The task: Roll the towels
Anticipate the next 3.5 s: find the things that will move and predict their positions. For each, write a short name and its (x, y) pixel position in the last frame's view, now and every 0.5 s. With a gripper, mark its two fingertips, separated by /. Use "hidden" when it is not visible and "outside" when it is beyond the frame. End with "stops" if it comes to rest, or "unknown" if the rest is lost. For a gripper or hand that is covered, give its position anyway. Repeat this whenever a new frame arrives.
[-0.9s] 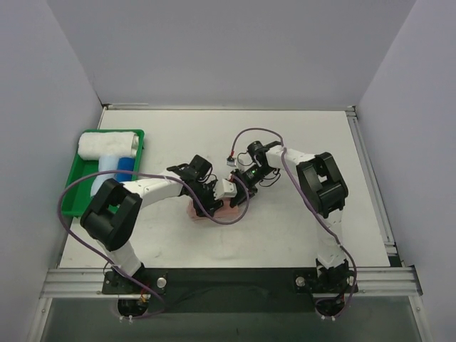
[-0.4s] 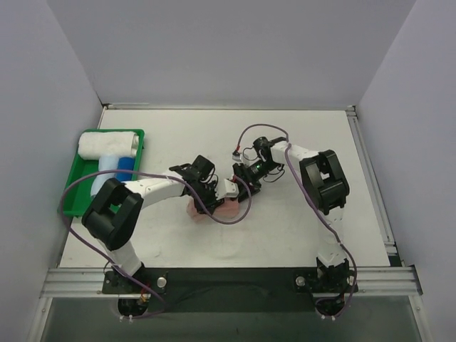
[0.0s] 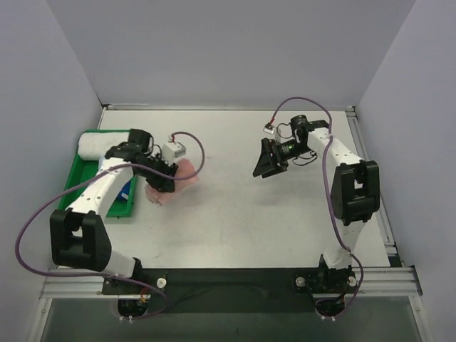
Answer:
pink towel: (172, 182) (85, 173) (83, 169) (87, 176) stops
robot's left gripper: (169, 185)/(174, 190) (76, 180)/(85, 180) (66, 177)/(75, 179) (83, 181)/(91, 183) (85, 181)/(94, 182) (80, 180)/(98, 182) (76, 172)/(96, 175) (92, 140)/(116, 146)
robot's right gripper: (253, 175)/(262, 176) (258, 175)/(267, 177) (258, 175)/(266, 177) (261, 172)/(268, 177) (261, 171)/(269, 176) (261, 171)/(269, 176) (261, 171)/(269, 176) (265, 171)/(276, 174)

